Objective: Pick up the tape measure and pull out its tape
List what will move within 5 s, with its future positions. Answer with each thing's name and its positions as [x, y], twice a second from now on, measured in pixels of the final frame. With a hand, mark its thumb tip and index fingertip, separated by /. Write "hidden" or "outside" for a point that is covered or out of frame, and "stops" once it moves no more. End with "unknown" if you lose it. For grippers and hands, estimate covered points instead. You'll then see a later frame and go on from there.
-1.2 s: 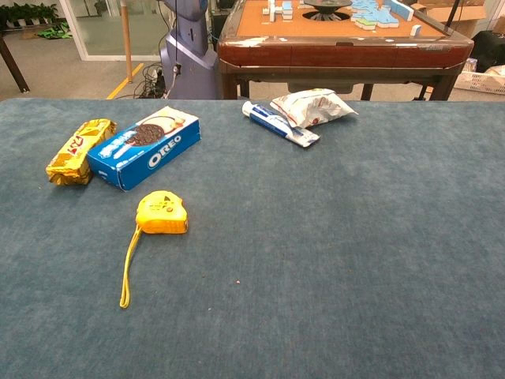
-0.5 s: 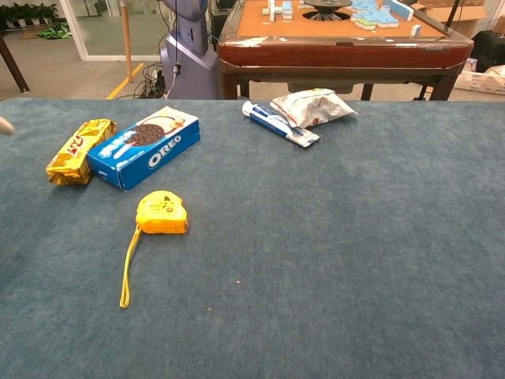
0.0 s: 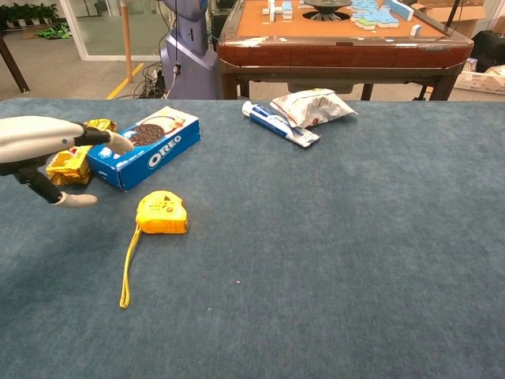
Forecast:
yellow tape measure: [162, 213] [162, 213] [159, 215] [151, 223] [148, 225] [150, 226] [151, 220] [145, 180] [151, 110] [177, 87] [192, 79]
left robot hand: [96, 200]/[133, 148] [134, 222]/[170, 170] [145, 236]/[179, 190] [140, 241]/[174, 200] [128, 240]/[159, 201] [135, 241]/[159, 203] [142, 236]/[159, 198] [135, 194]/[149, 158] [142, 125]/[150, 86] [168, 102]/[171, 64] [185, 94]/[187, 56]
right robot hand: outside outside outside outside outside outside outside outside [387, 92]/[351, 9] [266, 83]/[251, 6] [228, 77]/[222, 5]

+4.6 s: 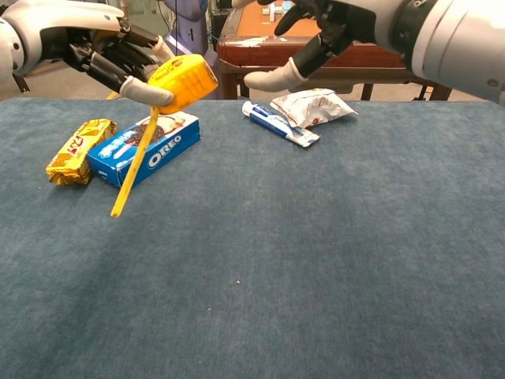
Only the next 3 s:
yellow tape measure: [181, 84] [195, 78] [191, 79] [185, 80] [170, 81] [159, 91] [129, 117]
left robot hand: [173, 98]/[175, 61] [188, 93]/[189, 55] [183, 94]/[185, 57] [176, 96]/[178, 59] [162, 96]/[163, 60] [150, 105]/[154, 71] [118, 131]/[127, 97]
right robot hand: [245, 80]/[234, 5] [223, 76]/[219, 5] [221, 67]/[219, 5] [223, 58]/[221, 10] [236, 47]/[235, 29] [253, 38]/[261, 31] [318, 13]/[327, 11]

